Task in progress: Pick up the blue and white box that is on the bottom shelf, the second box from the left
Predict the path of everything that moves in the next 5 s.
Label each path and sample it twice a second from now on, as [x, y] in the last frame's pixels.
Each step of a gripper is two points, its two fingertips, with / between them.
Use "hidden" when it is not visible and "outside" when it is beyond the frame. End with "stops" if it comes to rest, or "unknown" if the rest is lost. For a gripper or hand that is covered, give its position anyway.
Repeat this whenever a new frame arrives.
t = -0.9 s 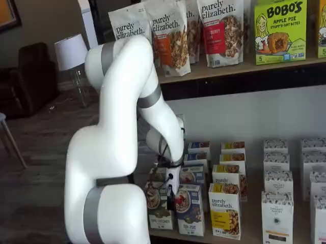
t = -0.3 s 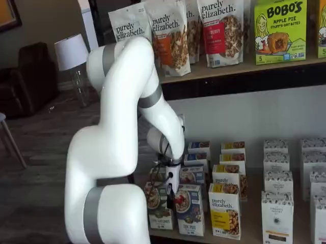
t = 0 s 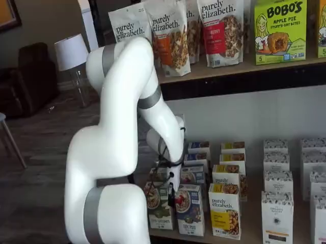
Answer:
gripper: [172, 204]/[176, 187] [174, 201]/[178, 184] [178, 197]/[181, 180] [180, 197]/[184, 180] [184, 196]/[187, 180] [186, 198]/[189, 182] [186, 200]/[189, 185] [185, 201]/[189, 186] stops

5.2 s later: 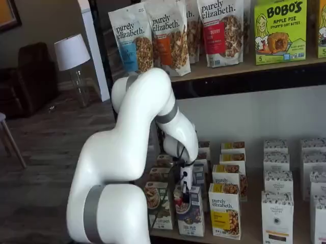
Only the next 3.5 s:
blue and white oatmeal box: [190, 210] [190, 211] [188, 212] [187, 213] [185, 215] [183, 215] [179, 213] [176, 212]
gripper: [186, 199]/[188, 189] [187, 199]/[188, 191] [185, 200]/[187, 191] [184, 201]/[186, 192] [182, 203]/[184, 193] [179, 202]/[182, 193] [175, 200]/[178, 191] [171, 197]/[173, 187]

